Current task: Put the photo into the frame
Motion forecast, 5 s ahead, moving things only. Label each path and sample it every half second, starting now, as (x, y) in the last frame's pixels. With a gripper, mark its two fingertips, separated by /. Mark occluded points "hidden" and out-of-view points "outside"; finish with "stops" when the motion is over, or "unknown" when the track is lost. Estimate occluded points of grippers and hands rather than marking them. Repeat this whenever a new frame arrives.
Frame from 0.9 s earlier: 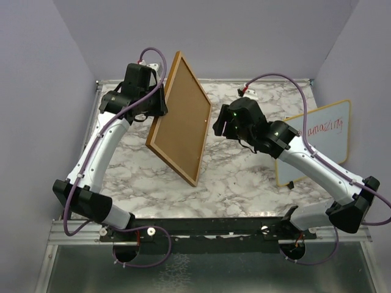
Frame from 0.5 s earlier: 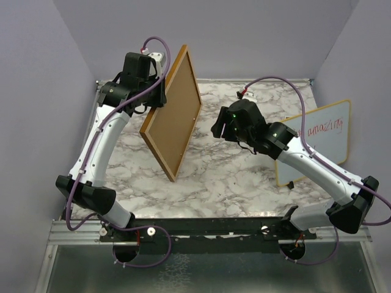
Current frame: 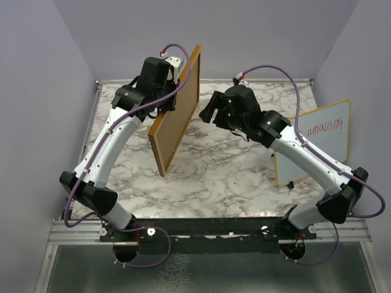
wooden picture frame with plant photo: (177, 114) (178, 114) (180, 115) (183, 117) (196, 125) (205, 132) (195, 135) (189, 140) (189, 145) stops
robot's left gripper: (170, 101)/(174, 102) (173, 102)/(178, 103) (175, 103)/(180, 104) (175, 105)/(193, 111) (181, 97)/(202, 104) (178, 104)/(200, 107) (168, 124)/(190, 122) (162, 131)/(183, 129) (160, 131)/(181, 129) (158, 132)/(179, 130) (141, 117)/(164, 112)
robot's right gripper: (202, 114)/(217, 119) (188, 85)/(202, 93) (179, 80)/(194, 89) (184, 86)/(196, 92) (203, 96)/(213, 102) (221, 119)/(231, 124) (214, 127)/(221, 131) (211, 133)/(218, 137) (214, 138)/(226, 145) (225, 135)/(239, 141) (246, 113)/(262, 114)

